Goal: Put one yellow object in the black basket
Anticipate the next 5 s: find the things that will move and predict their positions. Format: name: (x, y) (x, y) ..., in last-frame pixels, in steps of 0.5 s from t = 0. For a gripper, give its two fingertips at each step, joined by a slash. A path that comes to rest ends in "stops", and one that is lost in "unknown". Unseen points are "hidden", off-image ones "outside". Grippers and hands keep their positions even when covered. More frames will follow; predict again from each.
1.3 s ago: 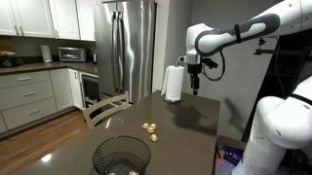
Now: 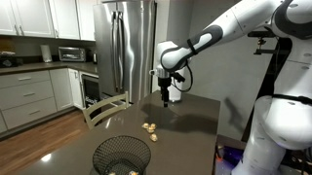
small yellow wrapped candy: (153, 126) (153, 126) (153, 126) (153, 126) (153, 126) (153, 126) (153, 126) (153, 126) (155, 125) (157, 121) (157, 118)
gripper: (164, 100)/(166, 107) (158, 105)/(161, 112) (153, 109)/(158, 116) (152, 116)/(158, 123) (152, 121)/(158, 127) (151, 123)/(157, 130) (150, 126)/(154, 130) (152, 126)/(154, 129) (155, 126)/(157, 128) (157, 123)/(159, 124) (157, 119)/(160, 121)

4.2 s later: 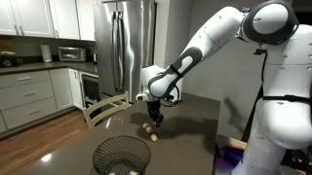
small yellow wrapped candy: (156, 123) (158, 120) (156, 117) (154, 120) (152, 124) (148, 127) (144, 131) (139, 134) (131, 137) (126, 143) (117, 158)
gripper: (156, 125)/(158, 127) (157, 121)/(159, 123) (157, 118)/(159, 120) (154, 120)/(157, 122) (151, 125)/(155, 127) (147, 128)/(151, 129) (143, 131)/(148, 132) (138, 139)/(143, 140) (129, 141)/(134, 143) (123, 140)/(129, 142) (118, 136)/(133, 141)

